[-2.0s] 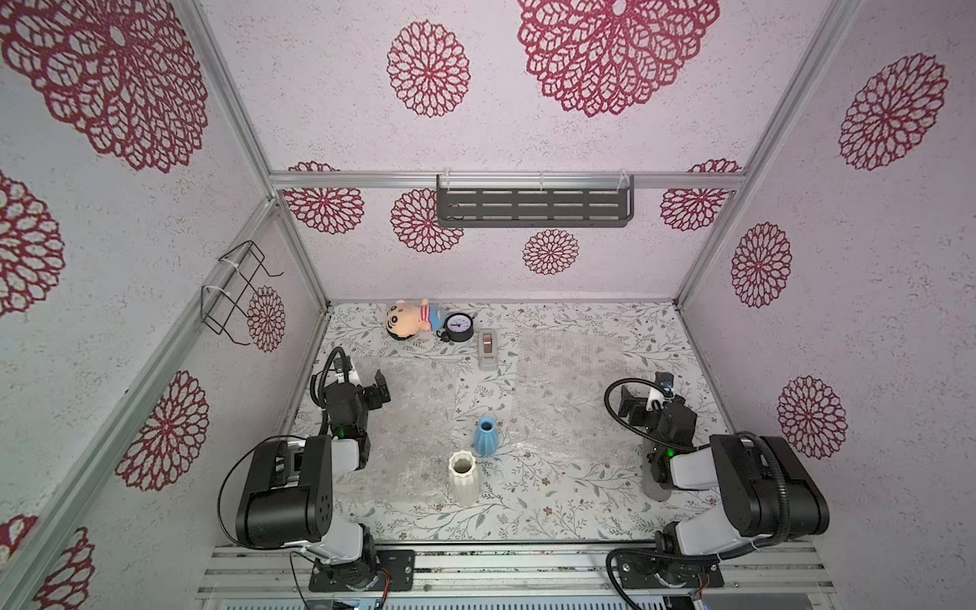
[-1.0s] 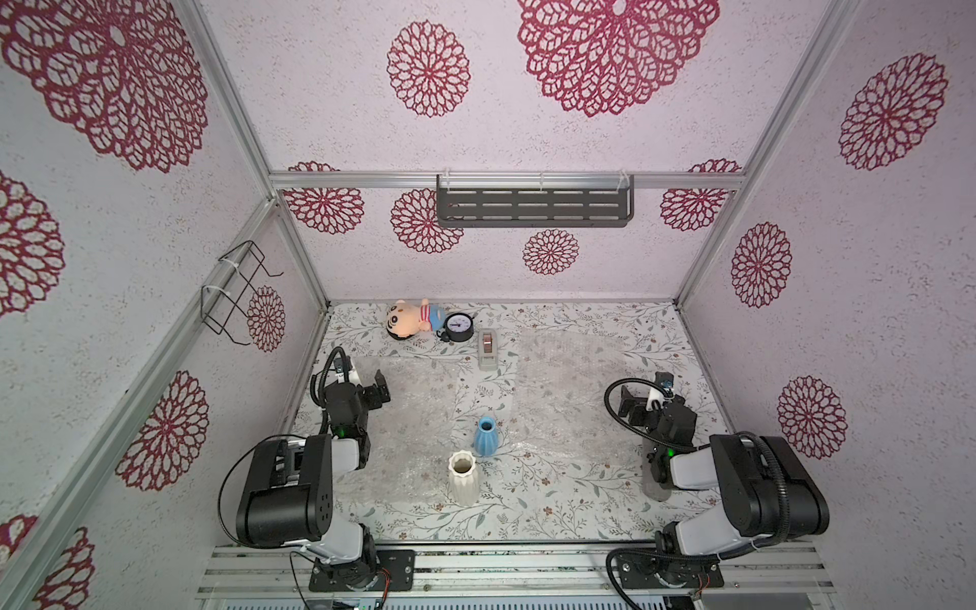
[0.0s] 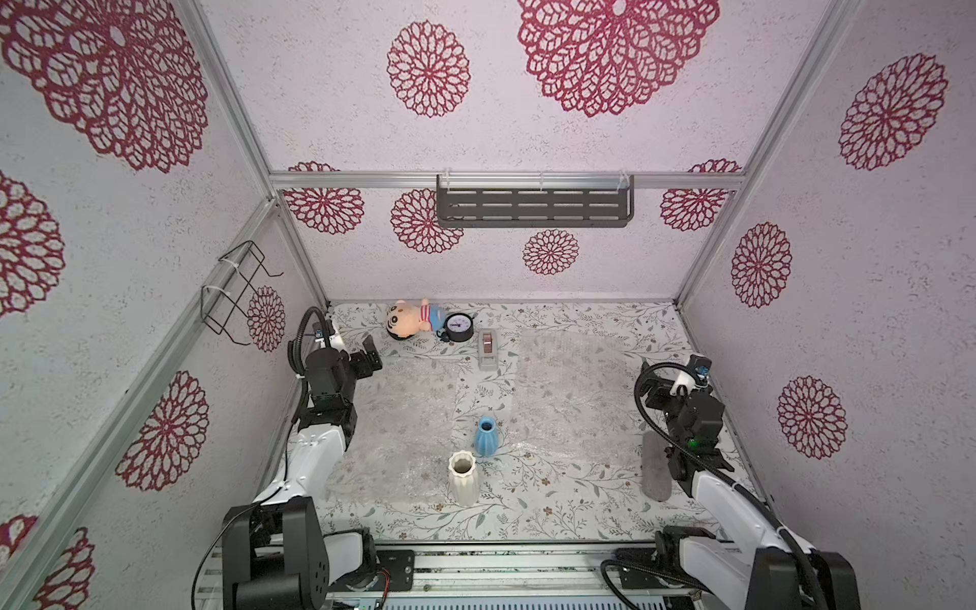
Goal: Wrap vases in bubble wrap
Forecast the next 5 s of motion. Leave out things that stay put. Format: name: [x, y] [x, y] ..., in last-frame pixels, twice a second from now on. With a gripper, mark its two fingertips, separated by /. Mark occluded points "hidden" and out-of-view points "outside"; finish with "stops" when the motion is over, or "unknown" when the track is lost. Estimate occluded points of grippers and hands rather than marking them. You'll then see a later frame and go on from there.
blue vase: [485, 436] [485, 436] [485, 436] [485, 436] [485, 436] [491, 429] [514, 411] [550, 402] [573, 401] stops
robot's left gripper: [329, 348]/[369, 338] [334, 356]/[362, 333] [391, 357]/[422, 345] [402, 372]/[435, 363] [401, 373]/[435, 364] [401, 373]/[435, 364] [406, 366]/[439, 356] [462, 370]/[496, 365] [502, 400]/[529, 402] [509, 414]/[530, 416] [520, 416]/[527, 417]
robot's right gripper: [644, 365]/[683, 374] [608, 382]/[643, 388] [519, 424]/[547, 408] [483, 440]/[505, 414] [473, 441]/[493, 415] [475, 440]/[486, 423] [485, 420]/[499, 404] [549, 403]/[568, 393] [562, 408]/[582, 400] [566, 411]/[586, 404] [567, 414]/[587, 407]

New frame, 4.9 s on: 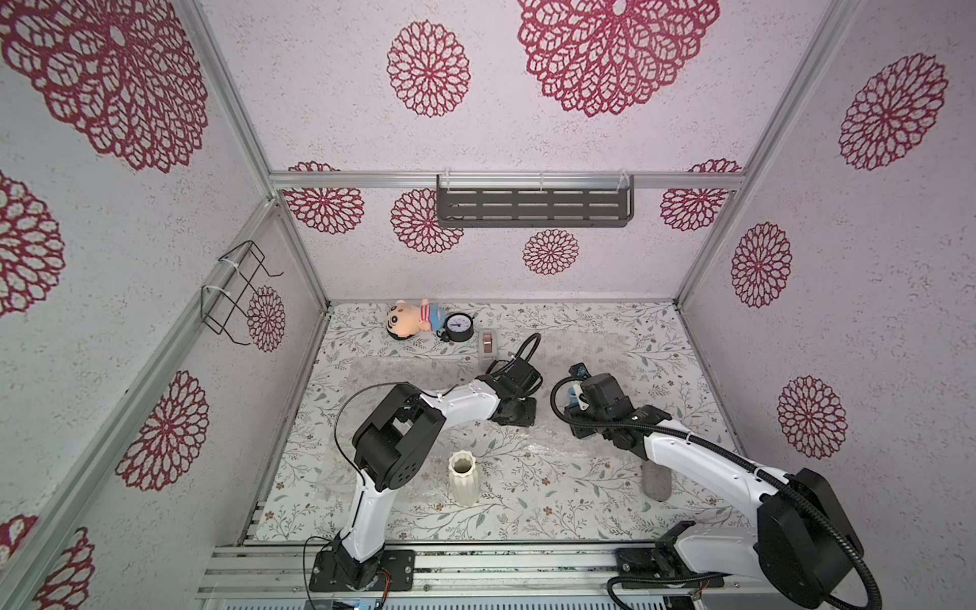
blue vase: [576, 404] [579, 409] [576, 417] [560, 426] [552, 428] [543, 429] [538, 429] [529, 425] hidden hidden hidden
clear bubble wrap sheet: [570, 393] [574, 395] [571, 398] [558, 403] stops
robot's left gripper: [519, 416]/[529, 417] [524, 416]/[525, 416] [501, 393]/[502, 393] [480, 404]/[481, 404] [459, 402]/[471, 400] [448, 400]/[461, 397] [449, 395]/[461, 391] [454, 390]/[467, 386] [464, 392]/[478, 388] stops
robot's right gripper: [567, 414]/[587, 407] [567, 415]/[587, 408] [565, 413]/[585, 404] [546, 429]/[560, 414] [536, 430]/[547, 413] [525, 435]/[533, 417] [526, 443]/[539, 413] [528, 446]/[545, 425] [537, 469]/[552, 452] [536, 464]/[546, 452] [538, 453]/[539, 452]

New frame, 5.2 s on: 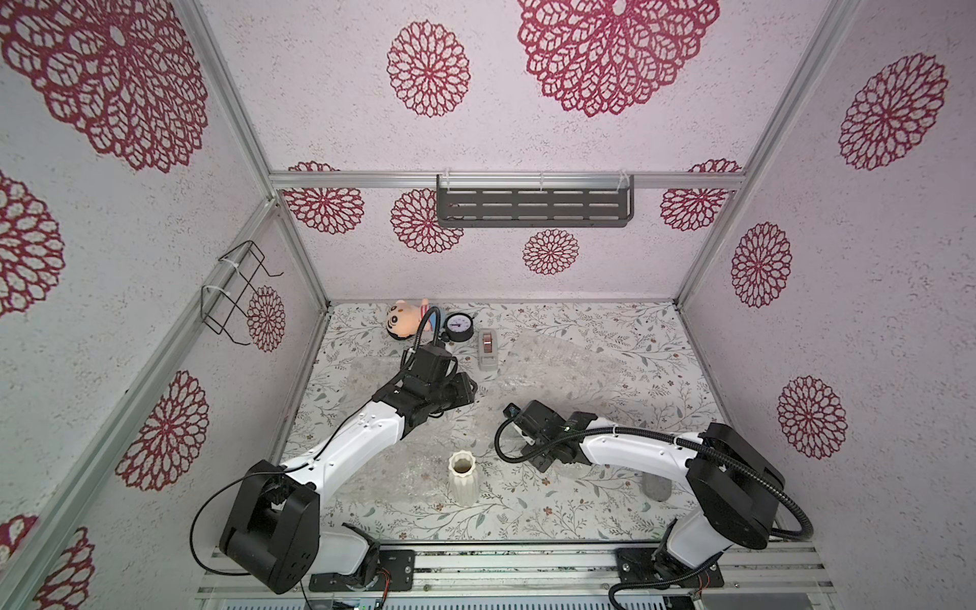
blue vase: hidden [528, 416] hidden hidden [543, 415] [546, 410] [546, 409] [546, 409] [544, 408] [541, 406] hidden
robot's left gripper: [462, 391]/[477, 387] [463, 393]/[478, 389] [479, 395]/[495, 392] [498, 405]/[514, 403] [505, 406]/[529, 402] [504, 403]/[530, 396] [502, 404]/[529, 396] [502, 403]/[529, 396] [504, 403]/[530, 396] [495, 392]/[521, 383] [490, 393]/[515, 384]
robot's right gripper: [536, 447]/[537, 446] [540, 431]/[541, 430] [544, 418]/[545, 418] [550, 410]/[551, 409] [554, 407]/[555, 406] [556, 400]/[557, 399] [555, 395]/[565, 390] [543, 392]/[557, 386] [542, 404]/[558, 395] [534, 409]/[554, 396] [540, 416]/[561, 401]

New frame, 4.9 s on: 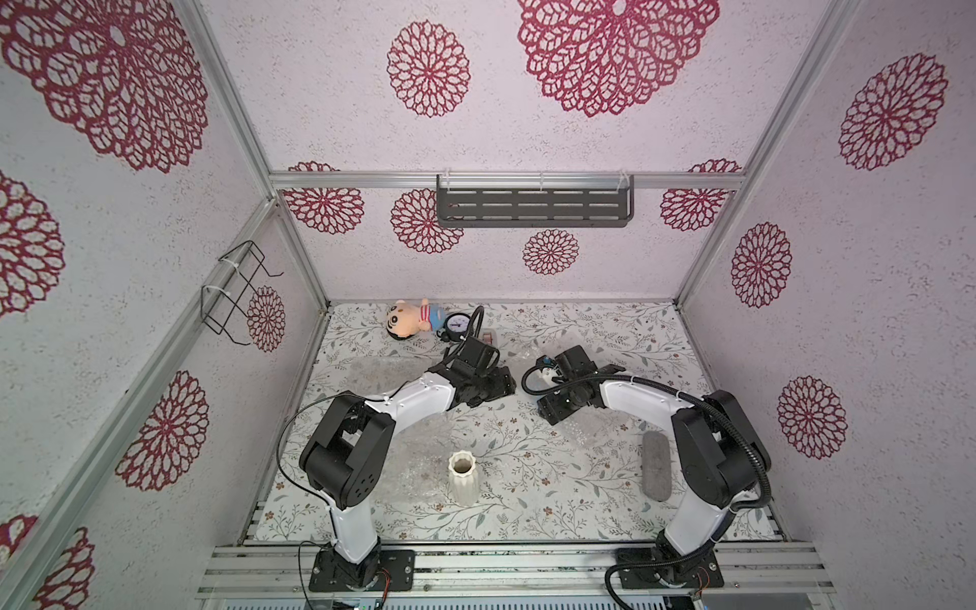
robot's right gripper: [540, 414]/[562, 400] [532, 422]/[549, 410] [525, 429]/[541, 418] [523, 430]/[542, 417] [525, 423]/[552, 407] [524, 412]/[543, 402] [535, 413]/[549, 407] [533, 407]/[544, 403] [534, 406]/[548, 401] [545, 402]/[562, 398] [541, 400]/[548, 399]

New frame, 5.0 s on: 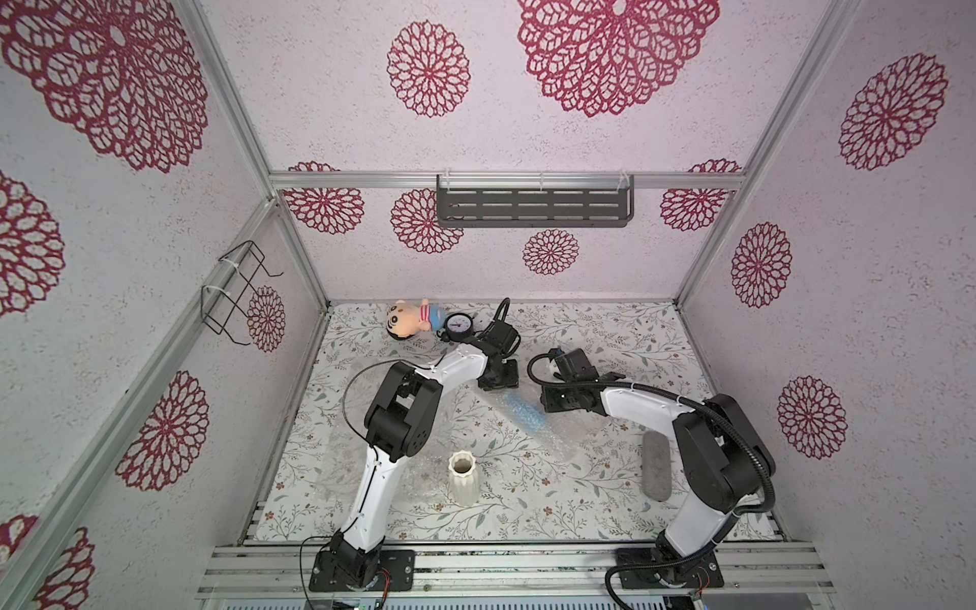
robot's left gripper: [499, 385]/[516, 383] [499, 386]/[516, 384] [498, 386]/[515, 384] [499, 386]/[516, 384] [497, 382]/[516, 379] [479, 379]/[501, 373] [499, 397]/[519, 389] [499, 407]/[518, 400] [496, 407]/[515, 401] [496, 403]/[515, 397] [498, 399]/[518, 392]
robot's right gripper: [541, 400]/[548, 399] [551, 412]/[560, 411] [523, 394]/[542, 388] [516, 414]/[535, 405] [516, 417]/[533, 410] [518, 417]/[533, 415] [528, 418]/[545, 420] [533, 416]/[556, 417] [531, 404]/[545, 402] [534, 405]/[542, 404] [543, 404]/[552, 404]

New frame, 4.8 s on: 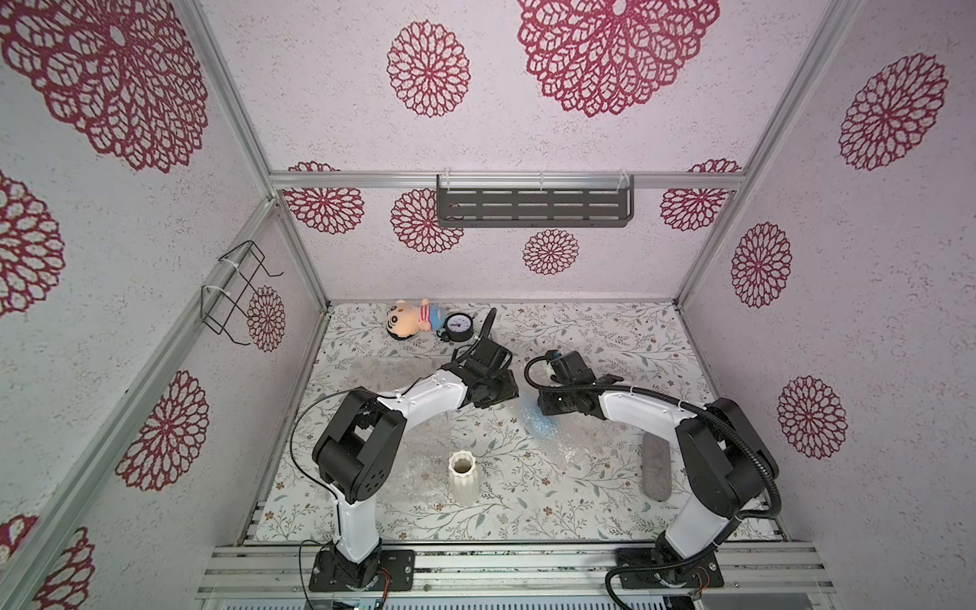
robot's left gripper: [498, 395]/[517, 388] [504, 402]/[523, 395] [505, 409]/[527, 402] [500, 408]/[524, 401] [500, 408]/[523, 401] [498, 408]/[523, 401] [498, 398]/[525, 389] [509, 409]/[531, 402] [509, 411]/[532, 405] [509, 410]/[531, 404] [512, 401]/[537, 394]

